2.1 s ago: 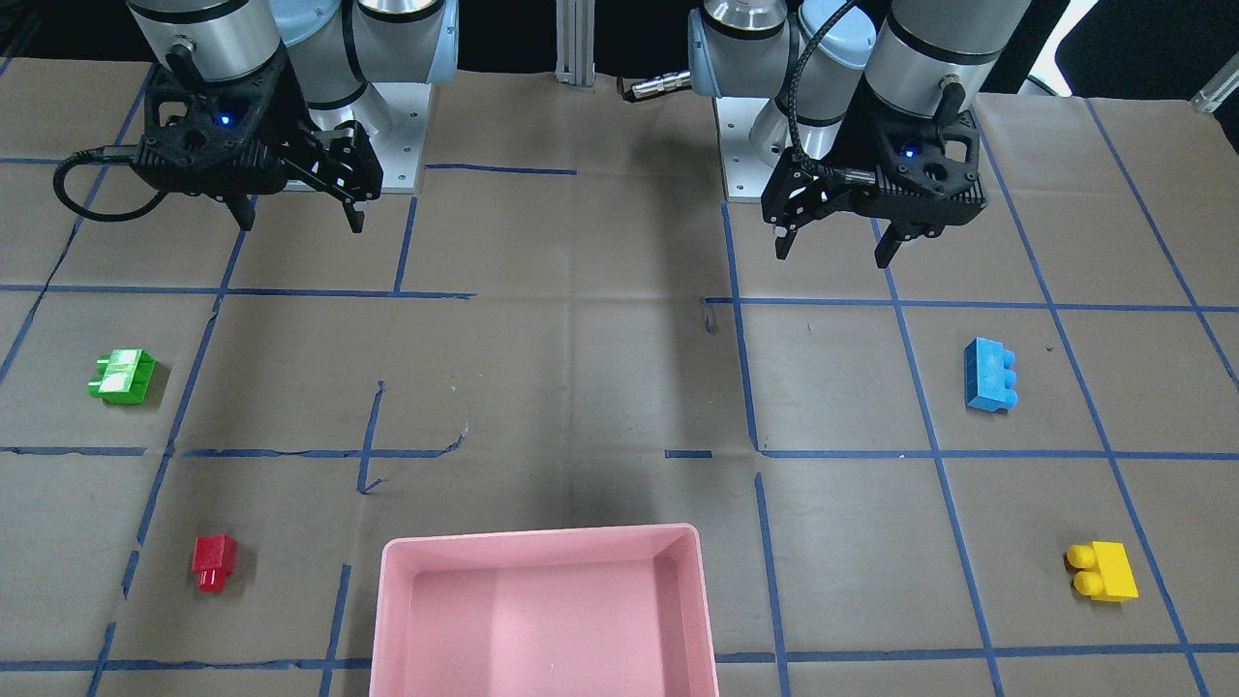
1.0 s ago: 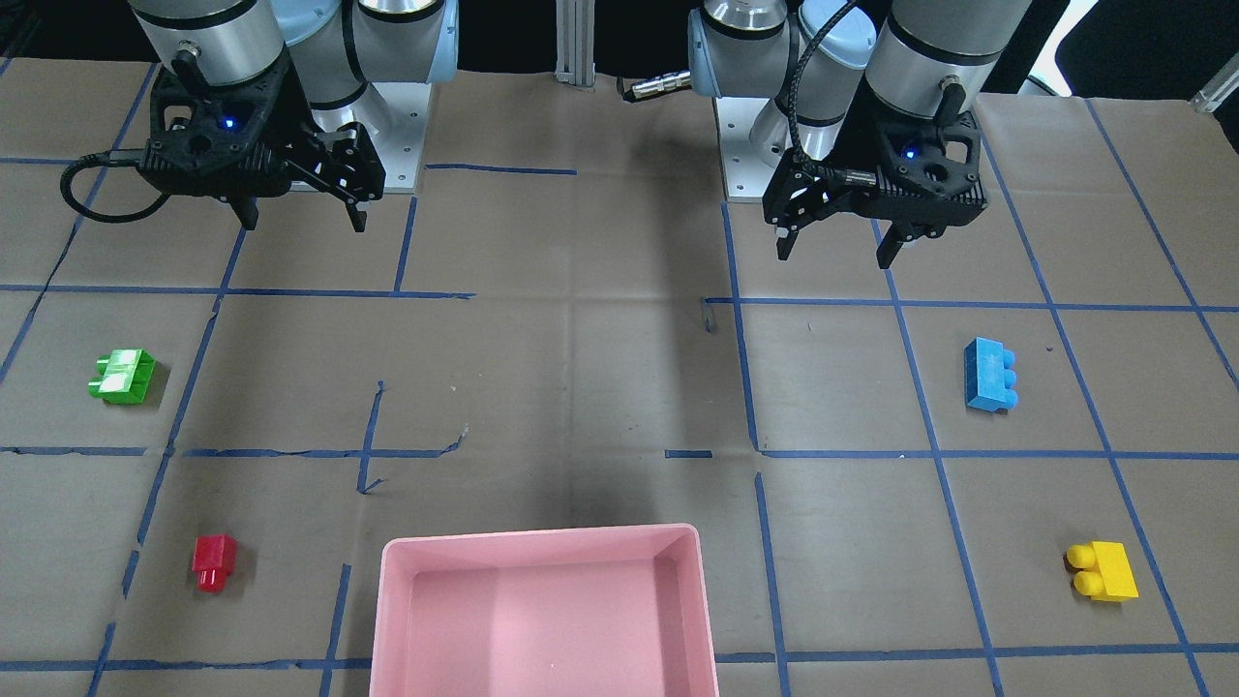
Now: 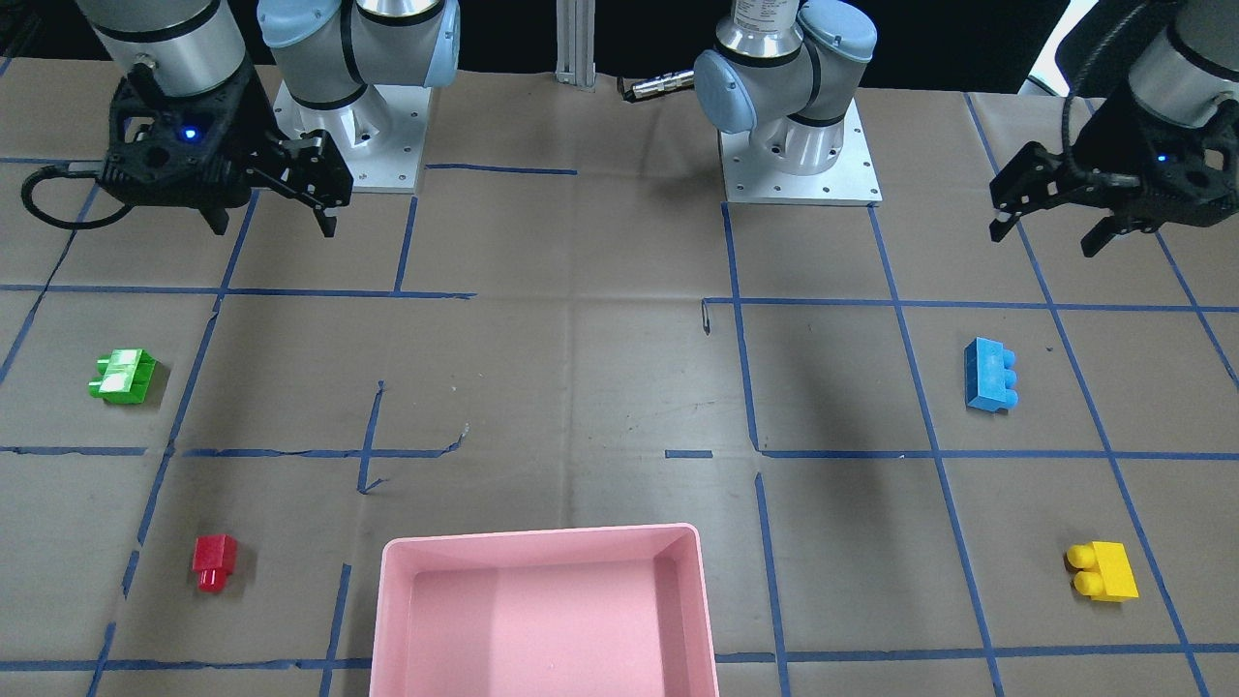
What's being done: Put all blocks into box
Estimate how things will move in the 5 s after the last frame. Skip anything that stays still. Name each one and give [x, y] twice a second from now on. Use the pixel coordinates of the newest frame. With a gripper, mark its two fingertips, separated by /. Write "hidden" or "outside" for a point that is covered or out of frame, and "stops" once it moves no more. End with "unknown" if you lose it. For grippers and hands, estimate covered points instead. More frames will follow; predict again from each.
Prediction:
green block: [122, 376] [122, 376] [122, 376] [122, 376] [122, 376] [122, 376] [122, 376] [121, 378] [120, 379] [81, 374] [42, 368]
blue block: [991, 374] [991, 374] [991, 374] [991, 374] [991, 374] [991, 374] [993, 374] [996, 374] [999, 374] [1042, 384] [1085, 394]
robot's left gripper: [1086, 250]/[1003, 235] [1169, 229]/[1096, 211] [1146, 281]/[1072, 268] [1076, 336]/[1008, 321] [1051, 368]/[987, 347] [1032, 394]/[972, 370] [1020, 399]/[963, 375] [1009, 398]/[969, 381] [1026, 392]/[986, 377] [1100, 381]/[1053, 368] [1157, 390]/[1100, 381]
robot's right gripper: [325, 232]/[226, 229] [164, 242]/[65, 246] [142, 280]/[58, 282] [139, 319]/[66, 318] [124, 357]/[52, 356] [128, 369]/[58, 367] [144, 373]/[77, 370] [157, 373]/[95, 371] [149, 367]/[99, 365] [86, 361]/[37, 359] [40, 343]/outside

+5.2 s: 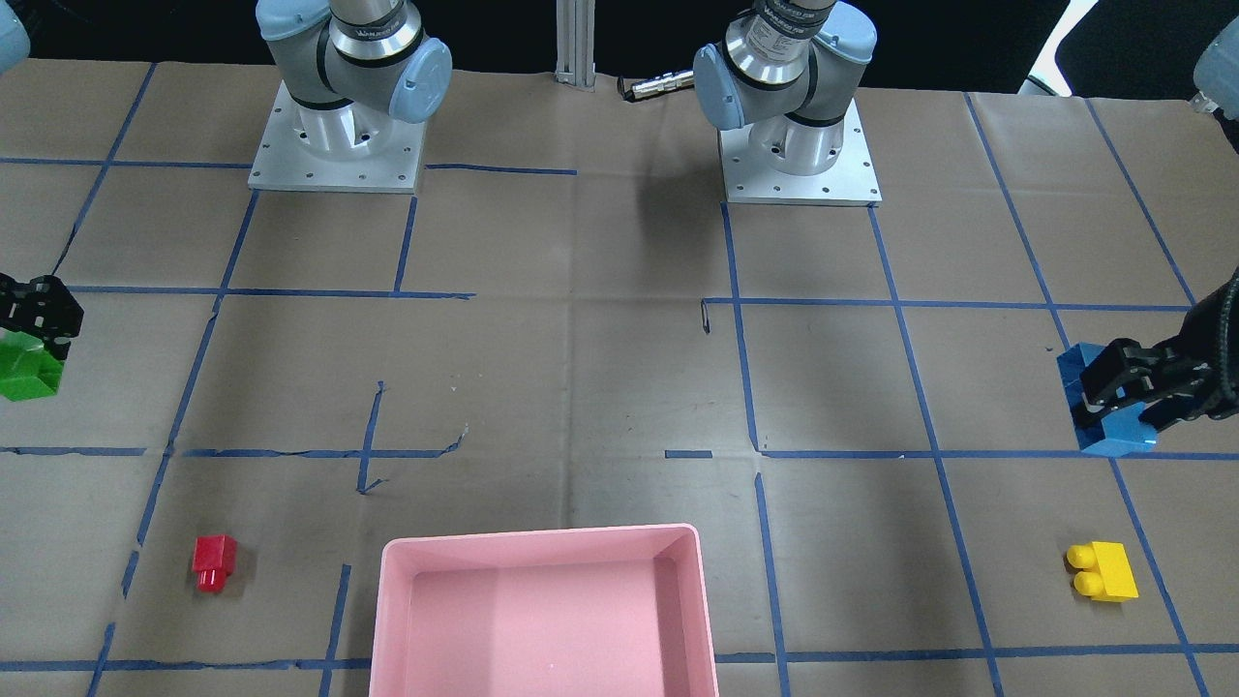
green block: [25, 366] [105, 390] [266, 471] [355, 529] [437, 585] [490, 610] [510, 601] [531, 592] [544, 587] stops
blue block: [1103, 399] [1014, 479] [709, 587] [655, 612] [625, 630] [610, 639] stops
robot's left gripper: [1134, 429]/[1076, 422] [963, 552]/[901, 556] [734, 613]/[673, 626] [644, 646]/[586, 660] [695, 645]/[608, 667] [885, 636]/[794, 657] [1111, 593]/[1025, 600] [1237, 533]/[1160, 530] outside/[1181, 518] [1189, 556]/[1115, 556] [1146, 559]/[1076, 558]
robot's right gripper: [63, 354]/outside [212, 393]/[154, 403] [314, 447]/[262, 466] [407, 505]/[358, 530] [466, 569]/[418, 597] [503, 579]/[444, 612] [501, 527]/[431, 560] [315, 508]/[225, 528] [212, 525]/[116, 530] [238, 546]/[156, 548] [259, 543]/[185, 545]

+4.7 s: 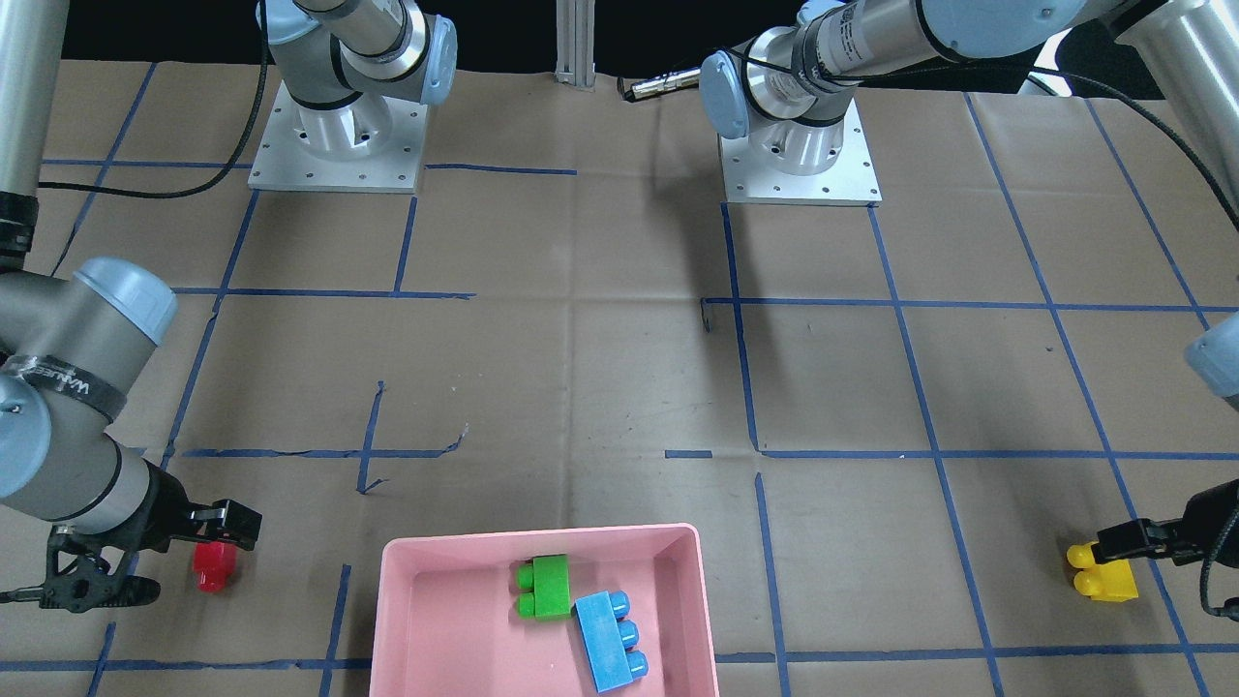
red block: [215, 562] [215, 562] [197, 553] [199, 551] [314, 591] [428, 630] [478, 642] [510, 647] [543, 651] [554, 652] [554, 652]
yellow block: [1102, 571] [1102, 571] [1102, 571] [1110, 569] [1146, 559] [1183, 548] [1058, 568] [887, 597] [717, 625] [656, 638] [653, 642]
robot's left gripper: [1165, 556]/[1094, 556] [1141, 562]/[1072, 561] [1128, 564]/[1066, 563] [1113, 565]/[1070, 565] [1135, 568]/[1089, 567] [1215, 525]/[1161, 524] [1190, 537]/[1131, 537] [946, 569]/[885, 576] [724, 593]/[664, 605] [657, 624]/[602, 636] [688, 610]/[597, 628]
robot's right gripper: [252, 540]/[174, 542] [255, 548]/[188, 549] [230, 552]/[201, 552] [206, 520]/[174, 520] [344, 532]/[313, 534] [489, 625]/[456, 630] [536, 624]/[457, 639] [490, 572]/[405, 589] [372, 426]/[272, 449] [344, 251]/[240, 268] [370, 191]/[278, 205]

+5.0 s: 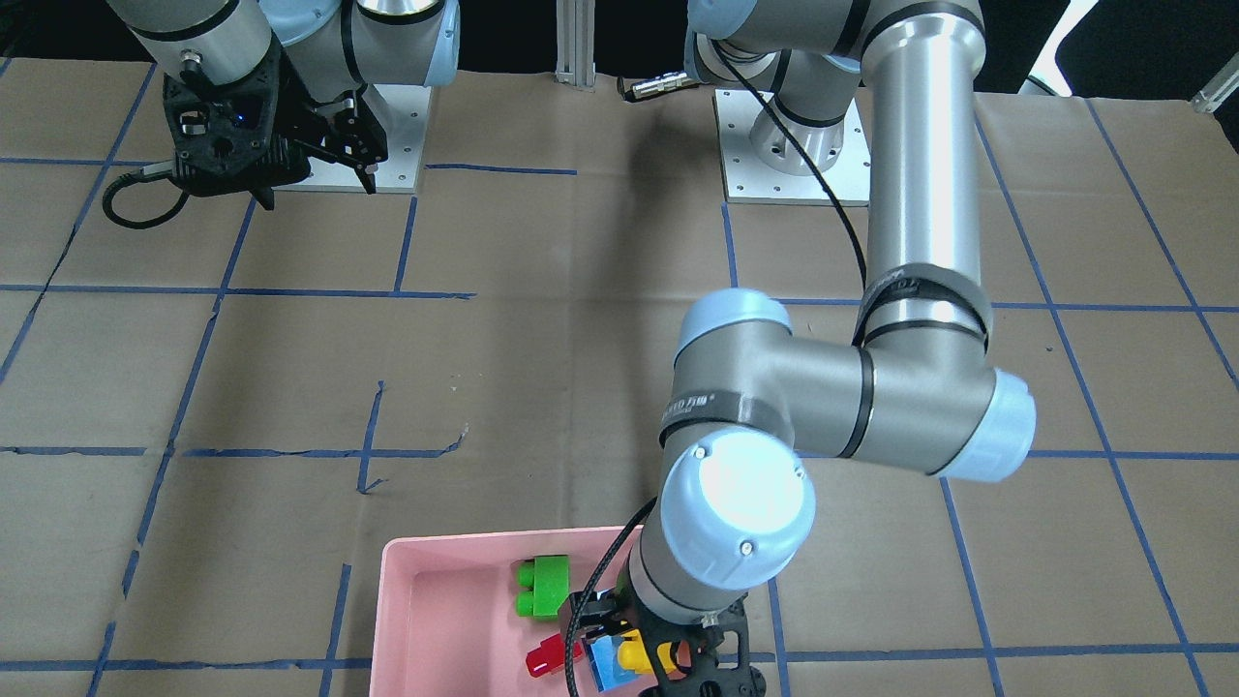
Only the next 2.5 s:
robot's left gripper: [695, 604]/[603, 622] [831, 486]/[734, 494] [878, 328]/[786, 324] [882, 288]/[788, 282] stops
robot's right gripper: [371, 191]/[279, 205] [351, 194]/[256, 199] [348, 201]/[255, 195] [345, 194]/[251, 188] [346, 199]/[253, 194] [347, 213]/[255, 207]

